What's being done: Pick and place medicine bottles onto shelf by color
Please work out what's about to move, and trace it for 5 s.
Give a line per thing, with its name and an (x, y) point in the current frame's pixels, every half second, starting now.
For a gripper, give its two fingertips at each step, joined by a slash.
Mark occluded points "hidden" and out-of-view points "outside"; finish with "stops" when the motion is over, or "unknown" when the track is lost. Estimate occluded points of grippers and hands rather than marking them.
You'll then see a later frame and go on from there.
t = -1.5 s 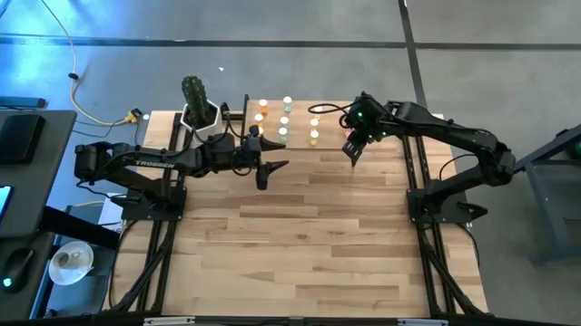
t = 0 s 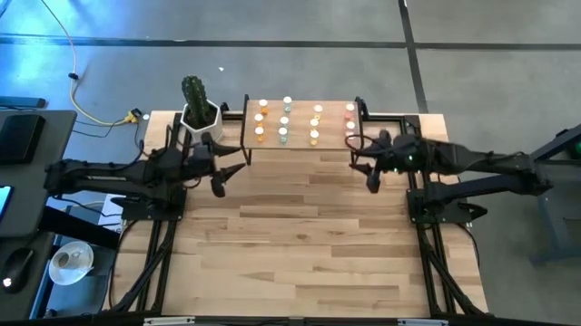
robot's left gripper: (243, 149)/(247, 163) (234, 159)/(237, 173) (232, 164)/(236, 177) stops
robot's right gripper: (349, 163)/(352, 153) (348, 184)/(350, 174) (356, 186)/(357, 177) (360, 177)/(363, 168) stops

